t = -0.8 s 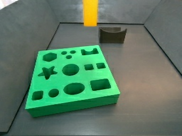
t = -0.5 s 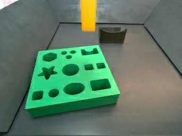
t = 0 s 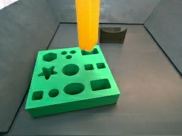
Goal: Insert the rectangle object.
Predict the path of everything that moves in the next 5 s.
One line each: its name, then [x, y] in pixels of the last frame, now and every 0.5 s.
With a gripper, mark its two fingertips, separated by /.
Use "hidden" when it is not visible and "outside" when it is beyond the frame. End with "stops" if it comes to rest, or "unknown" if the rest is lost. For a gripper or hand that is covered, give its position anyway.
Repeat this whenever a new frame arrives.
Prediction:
yellow rectangular block: [88, 19] [86, 27] [92, 36] [98, 46] [102, 54] [104, 61] [105, 60] [104, 59] [105, 62] [107, 70] [107, 76]
gripper: outside [94, 11]/[78, 7] [88, 20]/[77, 14] [90, 36]/[83, 27] [103, 47]/[98, 36] [105, 56]/[101, 45] [109, 53]/[104, 43] [103, 54]/[98, 43] [106, 57]/[101, 46] [111, 67]/[107, 56] [104, 75]/[101, 63]

